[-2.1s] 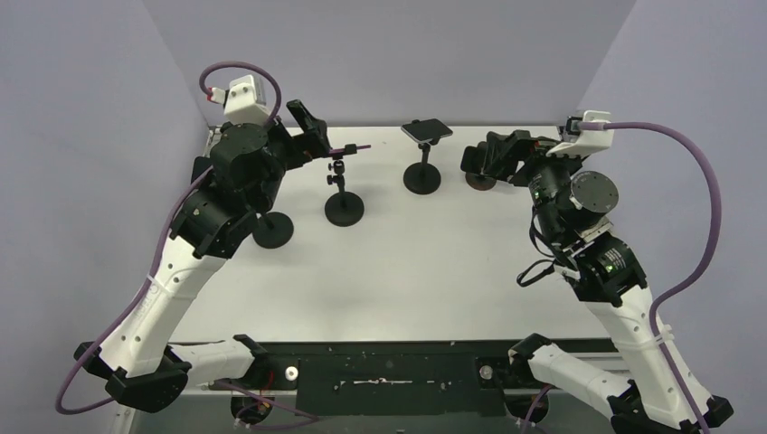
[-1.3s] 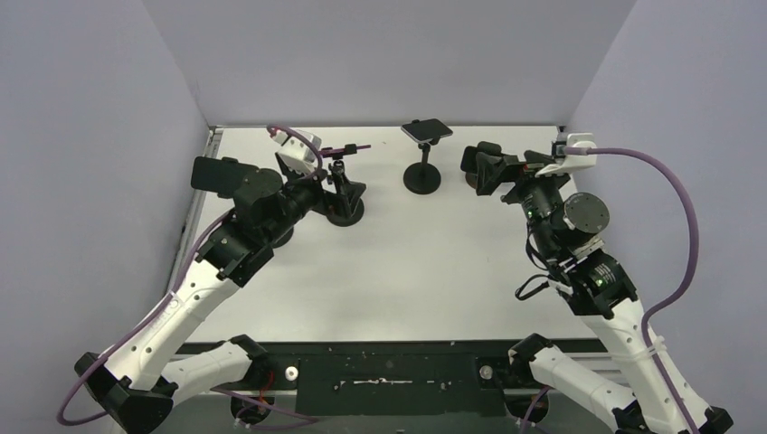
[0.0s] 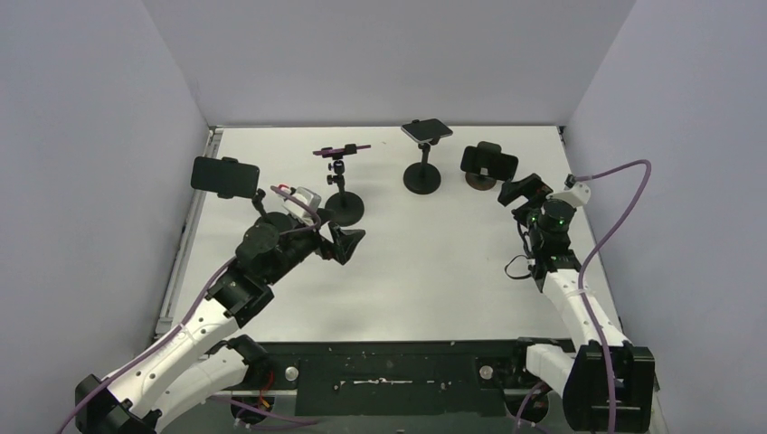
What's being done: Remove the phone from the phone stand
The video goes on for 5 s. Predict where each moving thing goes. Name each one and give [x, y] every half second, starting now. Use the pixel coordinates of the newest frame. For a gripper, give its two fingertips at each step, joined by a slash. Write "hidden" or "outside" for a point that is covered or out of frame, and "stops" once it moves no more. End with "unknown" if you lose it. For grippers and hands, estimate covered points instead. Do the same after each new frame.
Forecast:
black phone with light edge: [427, 129] [427, 129] [427, 129] [427, 129] [427, 129] [427, 129] [427, 129] [426, 130] [424, 130] [423, 136] [423, 159]
black round-base phone stand: [422, 163] [422, 163] [422, 163] [422, 163] [422, 163] [422, 163] [422, 163] [422, 163] [422, 163] [424, 167] [428, 188]
robot's left gripper: [335, 211]/[364, 229] [321, 206]/[353, 221] [317, 204]/[350, 219] [308, 204]/[343, 215] [304, 204]/[339, 214] stops
robot's right gripper: [506, 184]/[532, 204] [506, 174]/[528, 191] [519, 178]/[538, 194] [463, 155]/[486, 161] [436, 134]/[450, 150] [444, 122]/[451, 144] [443, 125]/[448, 146] [441, 124]/[442, 137] [439, 124]/[439, 129] [437, 124]/[437, 127] [435, 143]/[435, 146]

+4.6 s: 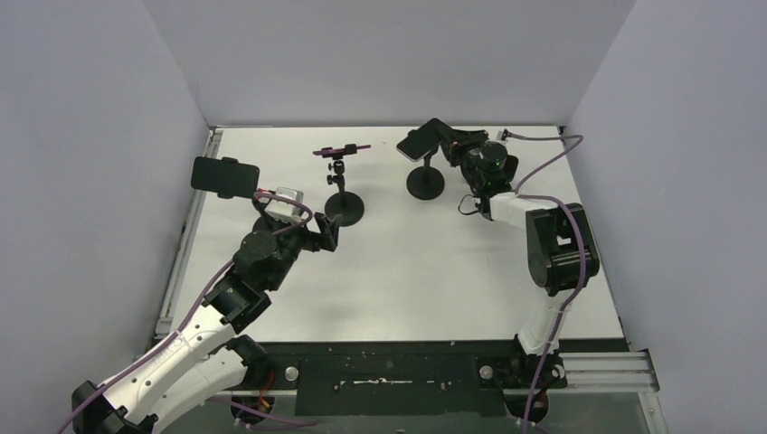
black phone with light edge: [424, 139] [422, 166] [424, 199] [422, 216] [422, 219] [423, 217] [423, 216] [423, 215] [424, 213] [425, 214] [411, 211]
black round-base phone stand: [425, 169] [429, 195] [430, 222] [425, 237] [420, 240] [419, 240] [419, 239] [419, 239] [417, 235] [415, 233] [400, 233]
robot's left gripper: [304, 206]/[339, 214] [303, 204]/[337, 213] [333, 206]/[362, 216] [376, 221]/[392, 221] [390, 228]/[402, 225] [393, 239]/[405, 234] [405, 232]/[412, 228] [409, 232]/[412, 231] [411, 228]/[414, 227] [413, 227]/[414, 226] [390, 217]/[392, 216]
robot's right gripper: [437, 128]/[437, 131] [436, 150]/[436, 153] [433, 182]/[434, 185] [432, 197]/[432, 200] [433, 201]/[432, 203] [437, 197]/[436, 200] [436, 196]/[435, 199] [436, 197]/[435, 200] [438, 197]/[437, 199] [436, 196]/[430, 211] [442, 191]/[460, 203]

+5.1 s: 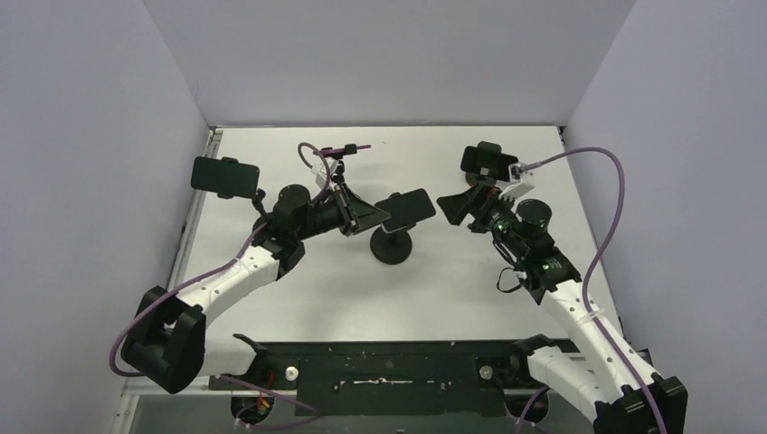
black phone with light edge: [405, 210] [411, 232] [411, 238] [410, 239] [410, 239] [410, 240] [409, 238] [410, 233] [416, 224] [419, 219] [416, 215]
black round-base phone stand: [394, 233] [405, 249] [405, 252] [404, 252] [403, 253] [404, 254] [403, 252] [405, 254] stops
robot's left gripper: [389, 216]/[390, 215] [399, 231]/[401, 231] [397, 237]/[398, 236] [396, 236]/[396, 236] [396, 238]/[397, 238] [398, 240]/[398, 240] [397, 236]/[399, 236] [370, 206]/[381, 209] [380, 226]/[398, 237] [360, 237]/[382, 247] [351, 219]/[376, 233]
robot's right gripper: [438, 200]/[465, 204] [404, 236]/[430, 201] [421, 252]/[443, 213] [425, 268]/[442, 227] [422, 260]/[435, 218] [419, 262]/[429, 221] [420, 259]/[428, 227] [419, 259]/[431, 229] [420, 252]/[442, 229] [422, 246]/[448, 229] [409, 239]/[438, 224]

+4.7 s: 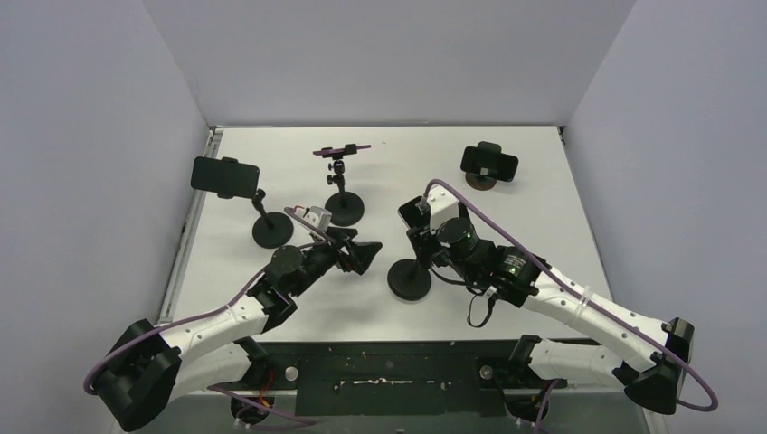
black phone with light edge: [419, 217] [412, 214] [406, 213] [404, 215] [403, 220] [404, 225] [404, 227] [406, 231] [407, 235] [410, 241] [411, 245]
black round-base phone stand: [411, 259] [405, 256] [400, 255] [400, 256] [401, 259] [404, 262] [404, 264] [405, 267] [405, 271] [407, 275] [407, 277]
robot's left gripper: [357, 230]/[380, 242] [343, 216]/[370, 230] [372, 249]/[388, 260] [388, 264]/[393, 267] [391, 262]/[393, 263] [391, 262]/[392, 262] [392, 262]/[393, 262] [391, 262]/[393, 263] [386, 263]/[392, 265] [383, 261]/[394, 266] [362, 237]/[385, 244]
robot's right gripper: [418, 244]/[446, 228] [406, 235]/[435, 221] [402, 238]/[431, 225] [401, 240]/[430, 227] [399, 245]/[429, 235] [397, 249]/[427, 241] [395, 255]/[425, 244] [396, 256]/[428, 244] [387, 267]/[427, 248] [391, 266]/[432, 247] [406, 235]/[451, 225]

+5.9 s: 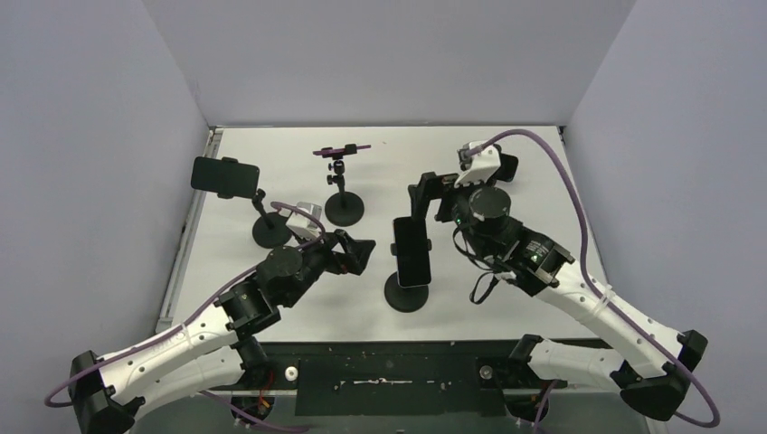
black phone with light edge: [411, 252] [411, 252] [411, 252] [411, 252] [412, 252] [411, 248] [410, 242] [409, 236] [409, 234] stops
black round-base phone stand: [407, 279] [407, 279] [407, 279] [407, 279] [407, 279] [407, 276] [406, 271] [405, 266] stops
robot's left gripper: [341, 234]/[373, 240] [374, 212]/[398, 221] [390, 221]/[405, 225] [401, 227]/[409, 229] [405, 228]/[408, 228] [408, 226]/[409, 226] [402, 225]/[402, 226] [398, 219]/[399, 220] stops
robot's right gripper: [411, 186]/[454, 179] [430, 223]/[464, 208] [422, 254]/[449, 240] [421, 264]/[447, 251] [419, 270]/[443, 257] [421, 270]/[442, 259] [420, 270]/[446, 255] [399, 272]/[433, 250] [395, 265]/[433, 248] [393, 258]/[429, 242] [394, 259]/[427, 245]

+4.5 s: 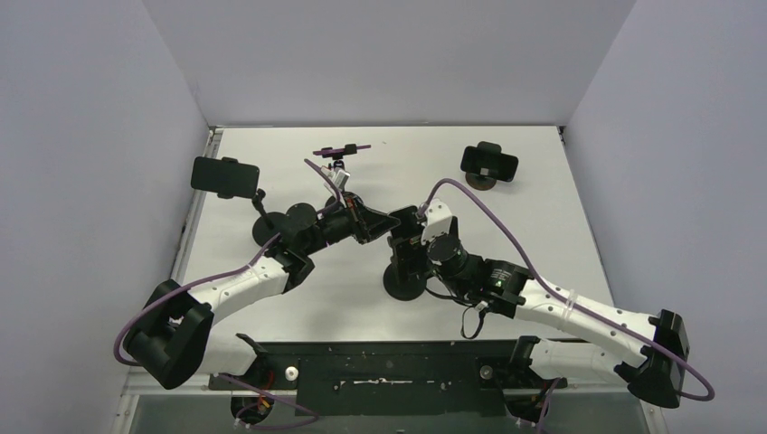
robot's left gripper: [398, 219]/[399, 219] [397, 219]/[398, 219] [397, 218]/[398, 219] [382, 221]/[392, 224] [385, 233]/[394, 236] [393, 239]/[398, 242] stops

